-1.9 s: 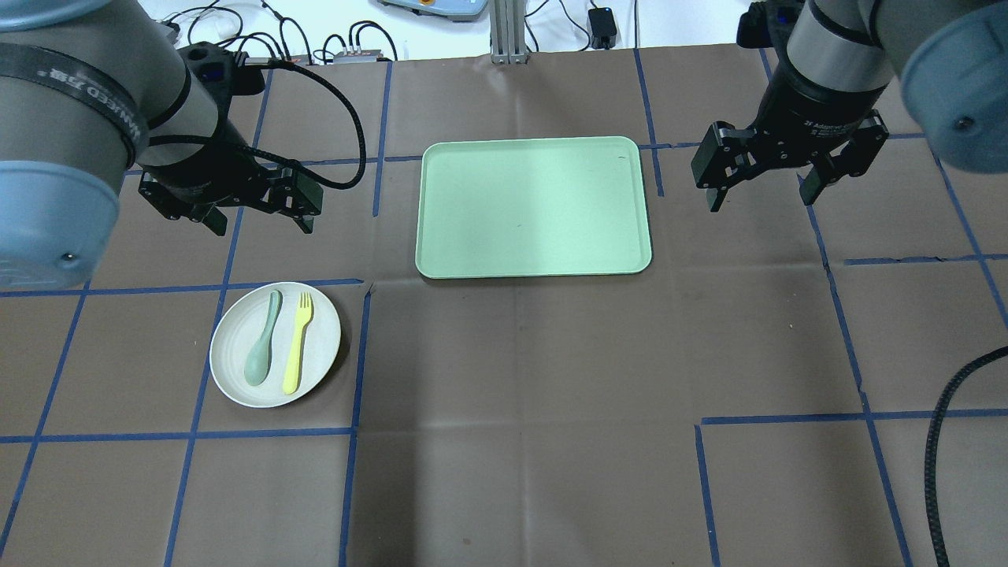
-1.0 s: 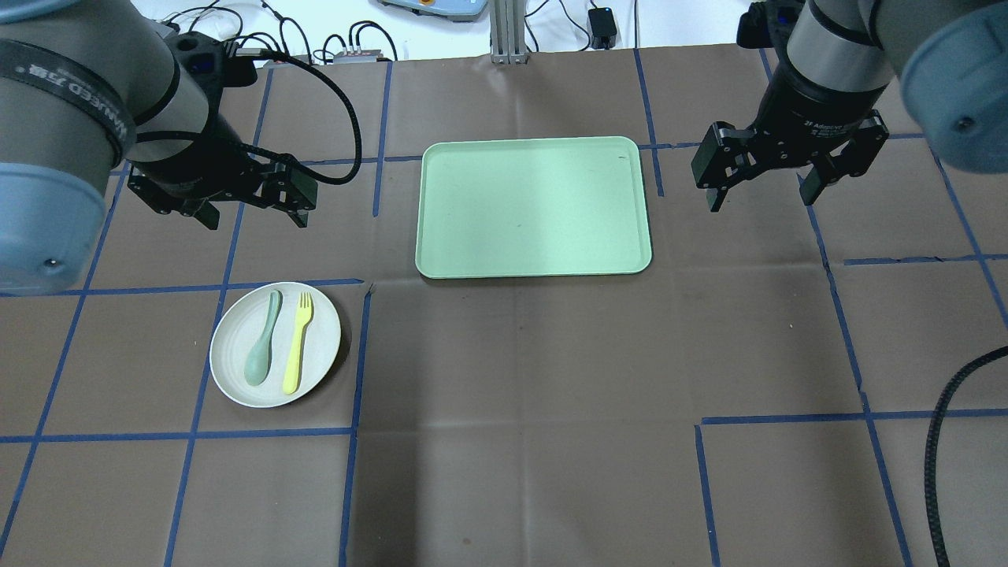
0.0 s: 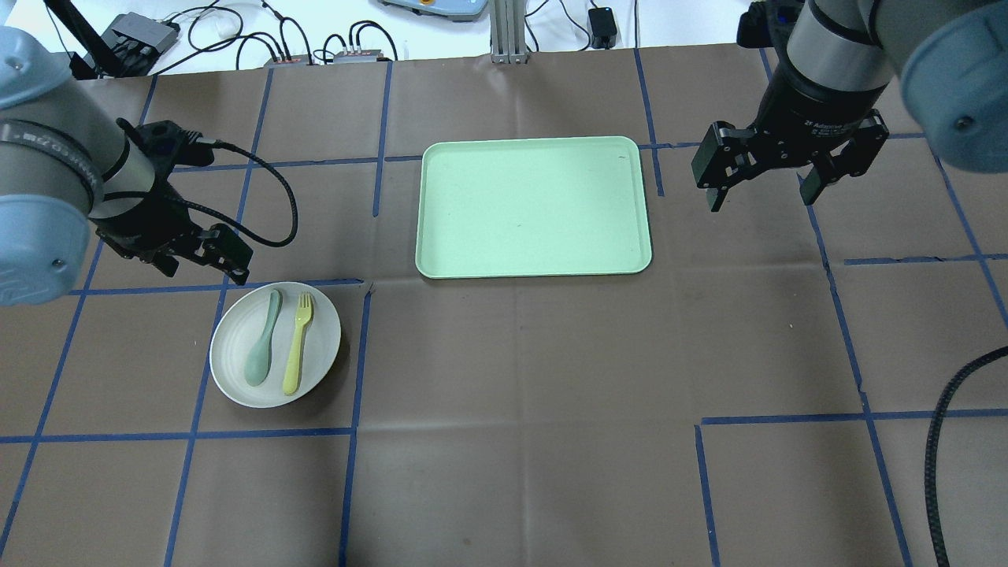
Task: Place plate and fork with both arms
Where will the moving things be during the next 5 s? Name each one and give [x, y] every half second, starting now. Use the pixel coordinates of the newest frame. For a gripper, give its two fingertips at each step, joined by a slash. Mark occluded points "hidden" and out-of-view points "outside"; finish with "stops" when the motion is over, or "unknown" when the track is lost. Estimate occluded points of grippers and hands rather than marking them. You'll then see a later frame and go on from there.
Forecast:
white round plate: [276, 345] [276, 345] [276, 345] [276, 345] [277, 345] [281, 337] [313, 310] [369, 272] [427, 233] [500, 213] [528, 202]
pale green spoon: [261, 340] [261, 340] [261, 340] [261, 340] [264, 340] [269, 335] [300, 311] [355, 274] [413, 237] [485, 216] [512, 204]
yellow fork: [298, 342] [298, 342] [298, 342] [298, 342] [299, 342] [303, 333] [335, 305] [389, 266] [446, 228] [516, 210] [542, 199]
robot's left gripper: [178, 272]/[242, 279] [174, 287]/[227, 293] [204, 297]/[248, 302] [211, 316]/[252, 321] [225, 322]/[246, 324] [233, 322]/[236, 323] [233, 313]/[235, 313] [277, 276]/[279, 276] [366, 229]/[368, 229] [450, 204]/[452, 204] [469, 192]/[471, 192]

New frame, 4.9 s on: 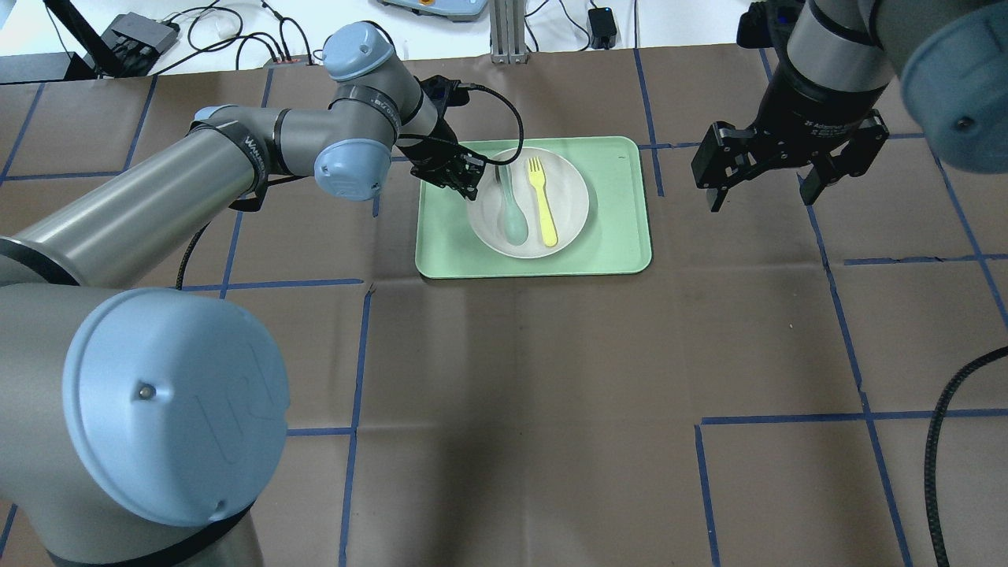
robot's left gripper: [469, 193]/[471, 193] [470, 187]/[473, 187] [439, 179]/[479, 176] [356, 176]/[422, 178] [292, 199]/[371, 208] [287, 235]/[365, 244] [285, 259]/[362, 268] [281, 259]/[358, 267] [275, 258]/[352, 265] stops
robot's right gripper: [716, 203]/[802, 197] [716, 203]/[802, 197] [716, 203]/[802, 197] [714, 204]/[800, 198] [705, 182]/[789, 176] [645, 153]/[722, 147] [544, 147]/[610, 142] [519, 178]/[578, 173] [530, 188]/[583, 182] [539, 198]/[574, 194] [544, 203]/[566, 201]

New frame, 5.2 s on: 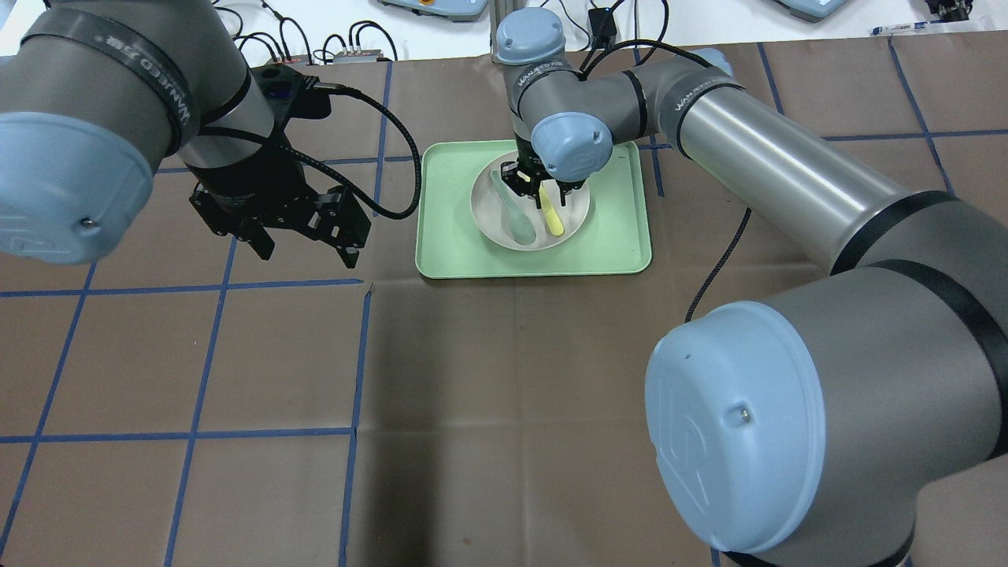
yellow fork: [542, 197] [542, 197] [542, 197] [543, 195] [546, 192] [545, 188] [546, 177] [570, 174] [615, 182] [619, 191] [618, 198]
robot's left gripper: [274, 253]/[351, 260] [274, 248]/[351, 255] [271, 247]/[348, 253] [239, 242]/[319, 243] [210, 249]/[293, 244] [208, 251]/[292, 244] [212, 261]/[296, 254] stops
robot's right gripper: [544, 204]/[566, 201] [544, 210]/[566, 207] [542, 210]/[565, 207] [542, 209]/[563, 206] [547, 206]/[558, 205] [545, 202]/[556, 200] [545, 190]/[556, 188] [566, 187]/[578, 186] [612, 195]/[624, 194] [616, 207]/[628, 207] [617, 211]/[630, 210]

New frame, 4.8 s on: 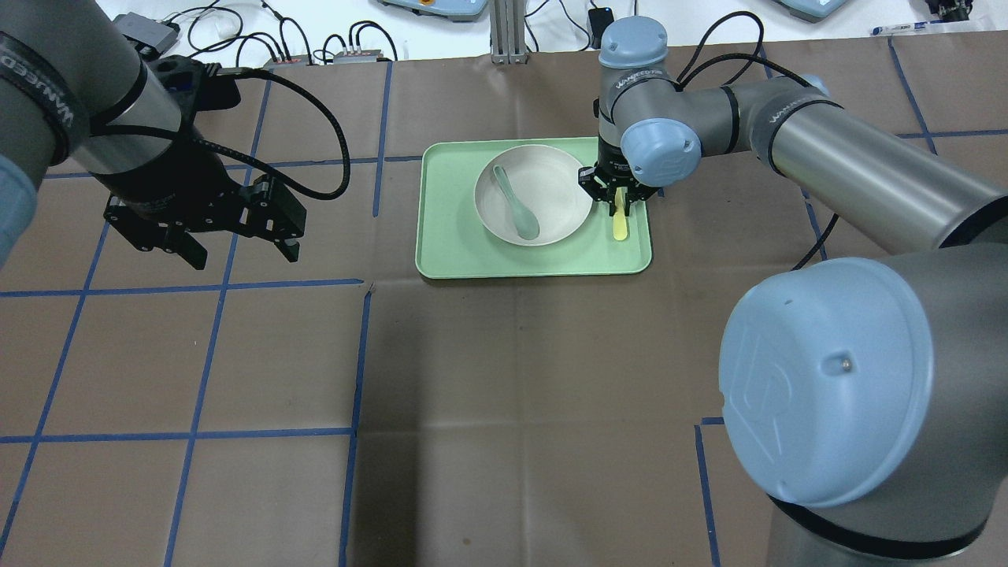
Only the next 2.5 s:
robot's right gripper: [617, 211]/[629, 211] [608, 206]/[646, 205] [619, 186]/[680, 183] [676, 193]/[748, 189] [714, 213]/[799, 209] [719, 201]/[806, 197]

